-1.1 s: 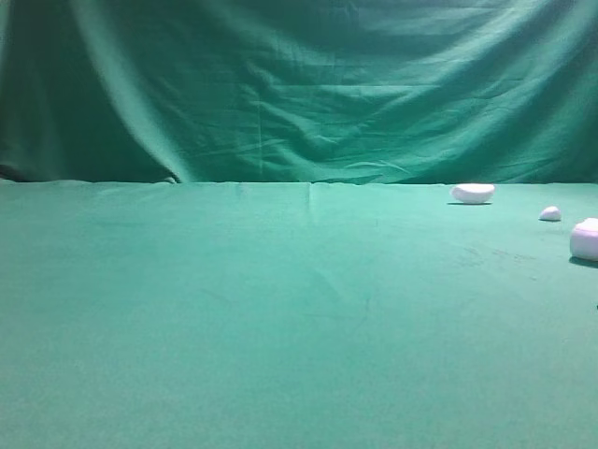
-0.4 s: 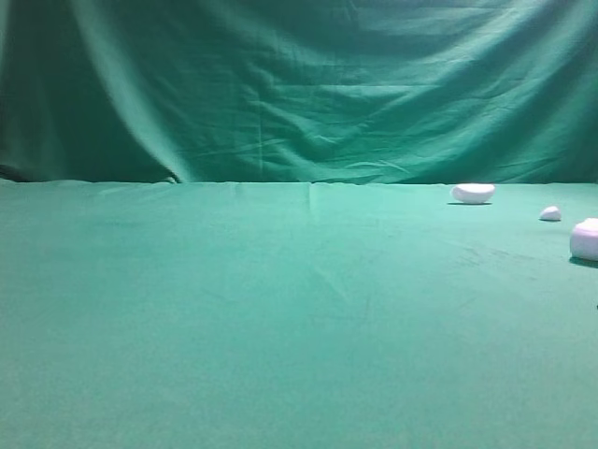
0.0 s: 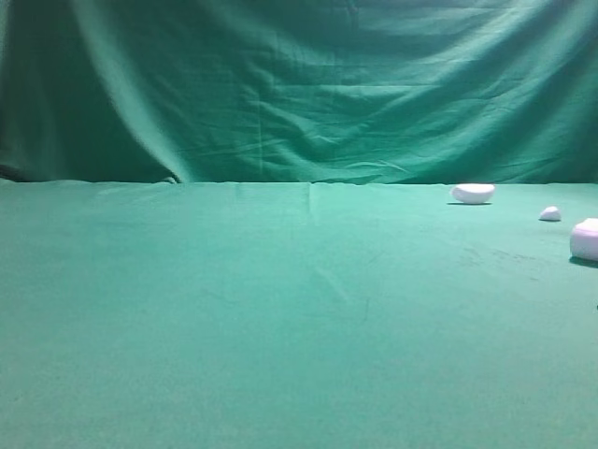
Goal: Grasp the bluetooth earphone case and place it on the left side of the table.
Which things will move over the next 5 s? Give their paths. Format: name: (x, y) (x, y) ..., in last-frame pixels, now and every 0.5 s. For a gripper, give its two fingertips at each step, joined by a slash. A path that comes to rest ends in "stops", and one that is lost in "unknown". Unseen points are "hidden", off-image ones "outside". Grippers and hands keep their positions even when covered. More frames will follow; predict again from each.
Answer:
white earphone case: (587, 239) (587, 239) (587, 239) (587, 239) (587, 239) (588, 239) (591, 237) (536, 177) (300, 54) (76, 127) (14, 211)
black robot gripper: outside outside outside outside (575, 167)/(596, 167) (558, 224)/(596, 224) (561, 244)/(596, 244) (514, 189)/(550, 192) (267, 62)/(332, 70) (51, 135)/(107, 144) (0, 204)/(54, 210)

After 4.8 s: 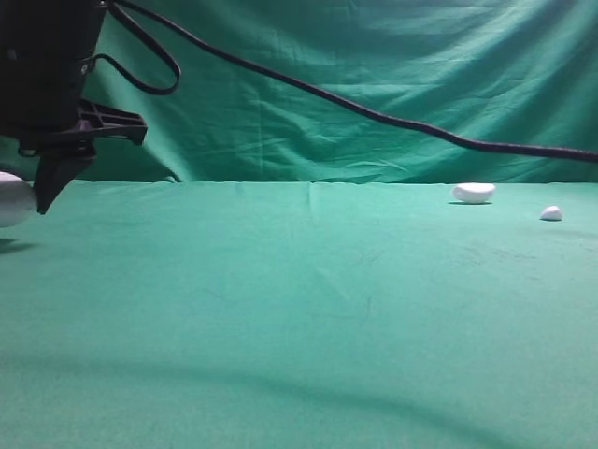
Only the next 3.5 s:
white earphone case: (14, 199) (15, 228) stops
black robot gripper: (0, 206)/(42, 213) (0, 201)/(71, 205) outside outside outside outside outside outside

